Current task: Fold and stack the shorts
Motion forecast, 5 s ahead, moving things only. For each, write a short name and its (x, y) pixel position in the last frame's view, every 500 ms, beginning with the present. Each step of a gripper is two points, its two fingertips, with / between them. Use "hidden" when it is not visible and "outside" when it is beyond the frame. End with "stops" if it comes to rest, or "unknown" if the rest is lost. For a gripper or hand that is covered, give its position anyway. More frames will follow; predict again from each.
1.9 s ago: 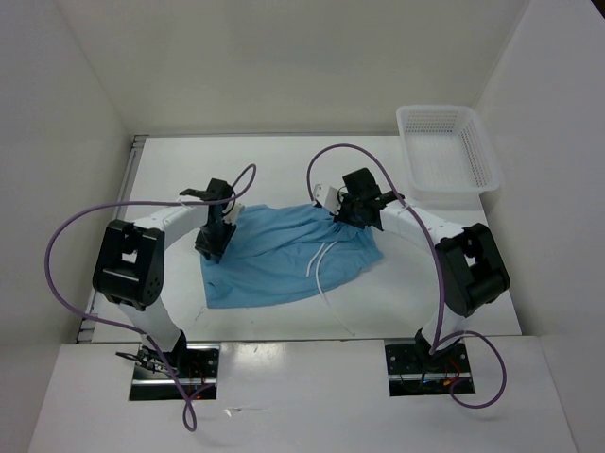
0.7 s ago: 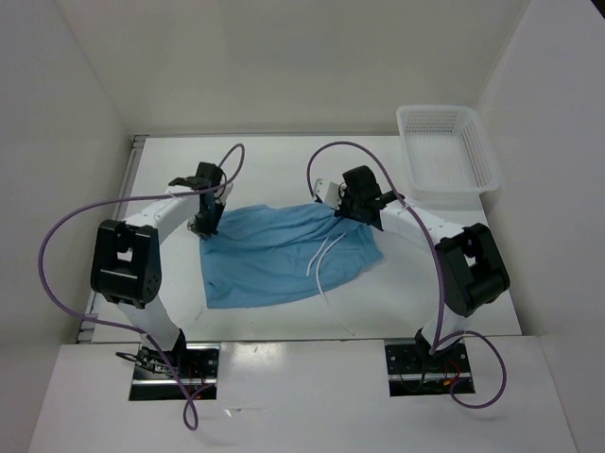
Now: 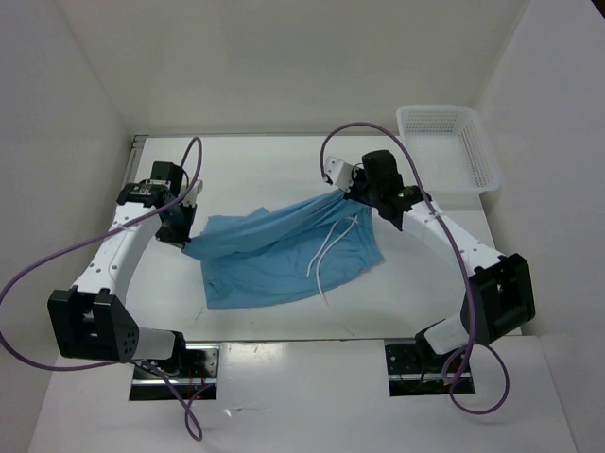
blue drawstring shorts: (285, 252) (285, 255) (285, 255) (285, 256) (285, 256) (285, 256) (285, 256) (285, 256) (282, 239) stops
robot's left gripper: (183, 246)/(183, 246) (192, 227)/(192, 227) (204, 220)/(212, 221) (215, 238)/(222, 238) (215, 252)/(221, 252) (207, 251)/(214, 250) (212, 248)/(216, 248) (215, 249)/(215, 249) (201, 221)/(201, 221) (196, 216)/(196, 216) (198, 217)/(203, 216)
robot's right gripper: (363, 185)/(363, 185) (361, 197)/(361, 197) (356, 208)/(356, 208) (355, 206)/(355, 206) (355, 206)/(355, 206) (356, 207)/(356, 207) (356, 207)/(356, 207) (356, 207)/(356, 207) (357, 190)/(357, 190) (357, 172)/(357, 172) (358, 182)/(358, 182)

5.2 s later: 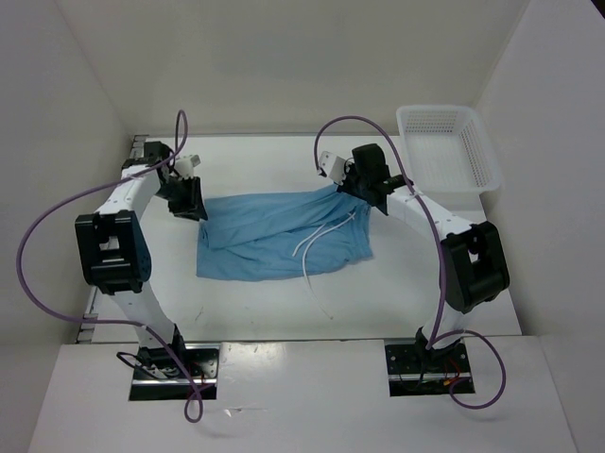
blue drawstring shorts: (284, 235) (284, 235) (284, 235) (284, 235) (284, 235) (284, 235) (283, 228) (283, 219) (285, 224) (282, 247) (283, 253)
robot's left gripper: (201, 219)/(208, 218) (210, 238)/(215, 237) (212, 240)/(217, 239) (206, 232)/(212, 232) (211, 231)/(215, 231) (215, 228)/(215, 228) (206, 175)/(206, 175) (191, 165)/(191, 165) (186, 186)/(186, 186) (195, 278)/(195, 278) (184, 254)/(184, 254)
robot's right gripper: (357, 182)/(357, 182) (358, 190)/(358, 190) (358, 190)/(358, 190) (359, 191)/(359, 191) (359, 191)/(359, 191) (359, 194)/(359, 193) (359, 174)/(359, 174) (358, 163)/(358, 163) (361, 172)/(361, 171) (368, 231)/(368, 231) (363, 239)/(363, 239)

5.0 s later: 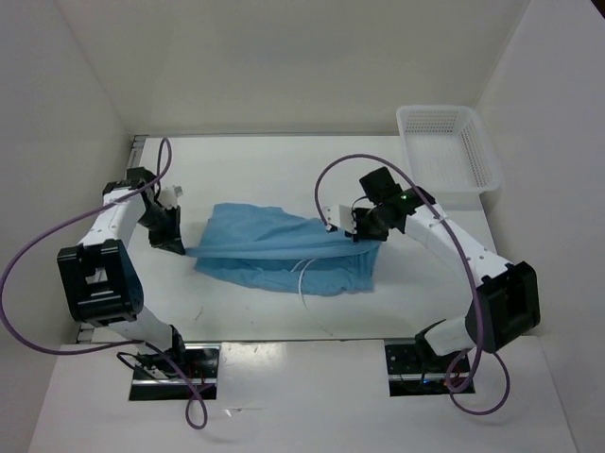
blue drawstring shorts: (284, 253) (278, 255) (278, 252) (278, 250) (274, 235) (271, 227) (271, 227) (271, 227) (273, 230) (276, 232) (278, 232)
robot's left gripper: (183, 253)/(183, 253) (187, 263)/(187, 263) (184, 259)/(194, 257) (201, 256)/(211, 254) (203, 247)/(213, 245) (202, 248)/(211, 245) (203, 250)/(206, 249) stops
robot's right gripper: (364, 235)/(364, 235) (365, 298)/(358, 277) (347, 279)/(348, 254) (356, 273)/(356, 273) (337, 227)/(341, 211) (346, 212)/(353, 198) (353, 229)/(357, 214) (355, 213)/(355, 213) (354, 209)/(355, 208) (359, 247)/(364, 224) (350, 229)/(370, 226)

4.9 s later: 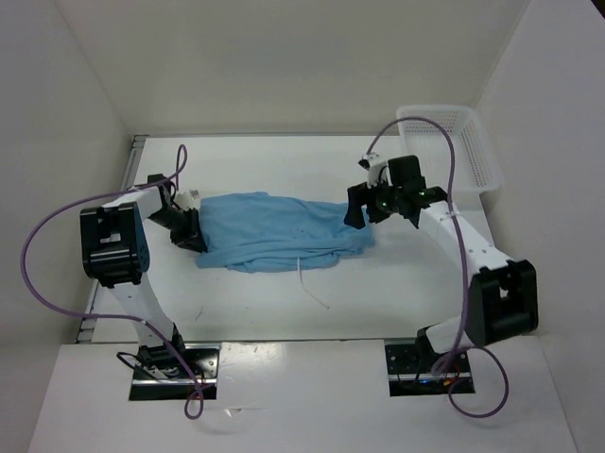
blue drawstring shorts: (278, 232) (278, 232) (279, 231) (289, 224) (297, 222) (302, 222) (302, 222) (302, 222) (306, 219) (296, 217) (282, 227)
robot's left gripper: (203, 251)/(206, 250) (202, 252)/(204, 251) (201, 252)/(204, 251) (199, 246)/(203, 244) (230, 245)/(236, 245) (240, 263)/(248, 264) (248, 265)/(248, 265) (234, 243)/(234, 243) (230, 265)/(236, 266) (226, 238)/(237, 237) (241, 233)/(241, 233)
robot's right gripper: (346, 221)/(366, 212) (351, 246)/(371, 251) (351, 248)/(352, 248) (372, 230)/(373, 230) (380, 222)/(382, 221) (381, 218)/(383, 217) (382, 219)/(384, 219) (383, 219)/(384, 218) (383, 216)/(385, 215) (366, 190)/(368, 189) (296, 213)/(298, 211)

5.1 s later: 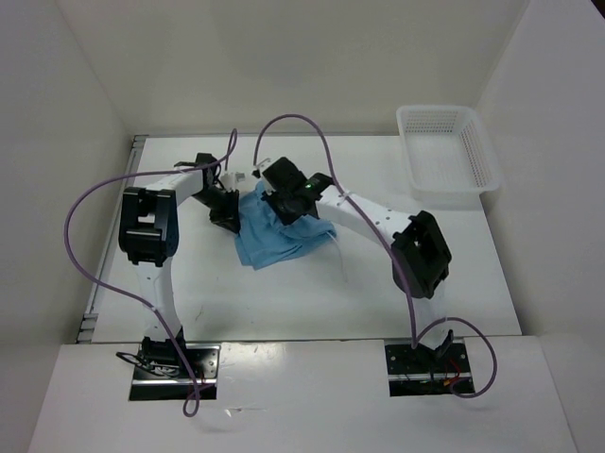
blue drawstring shorts: (279, 229) (274, 228) (271, 228) (271, 228) (272, 227) (277, 217) stops
robot's left gripper: (242, 233)/(242, 233) (224, 223)/(228, 222) (217, 205)/(227, 203) (237, 219)/(250, 220) (245, 224)/(245, 224) (251, 187)/(251, 187) (235, 191)/(250, 193) (250, 239)/(264, 241) (264, 240)/(264, 240) (261, 237)/(272, 239) (271, 237)/(271, 237)
robot's right gripper: (283, 218)/(285, 217) (235, 251)/(246, 238) (264, 247)/(276, 231) (312, 240)/(327, 224) (321, 244)/(322, 243) (321, 245)/(322, 244) (305, 259)/(314, 245) (308, 257)/(322, 242) (317, 255)/(328, 247) (319, 253)/(327, 247) (320, 251)/(324, 247)

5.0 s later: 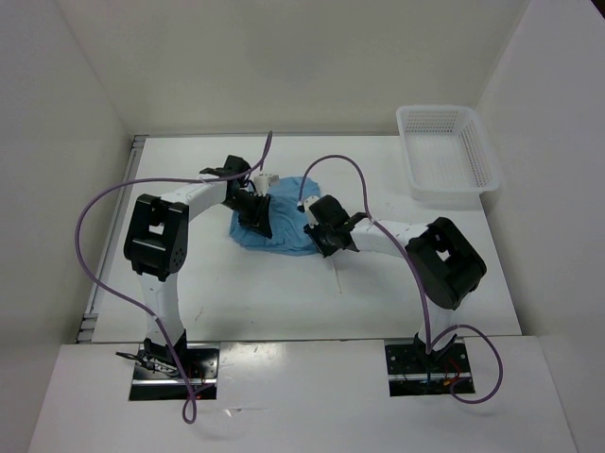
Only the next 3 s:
robot's left gripper: (271, 236)/(271, 236) (249, 219)/(249, 219) (237, 250)/(237, 250) (227, 250)/(240, 248) (178, 212)/(201, 208) (131, 222)/(156, 211) (116, 223)/(146, 213)
robot's right gripper: (321, 250)/(324, 247) (322, 242)/(324, 240) (313, 248)/(320, 239) (317, 229)/(335, 207) (387, 183)/(417, 175) (434, 194)/(470, 191) (431, 212)/(466, 209)

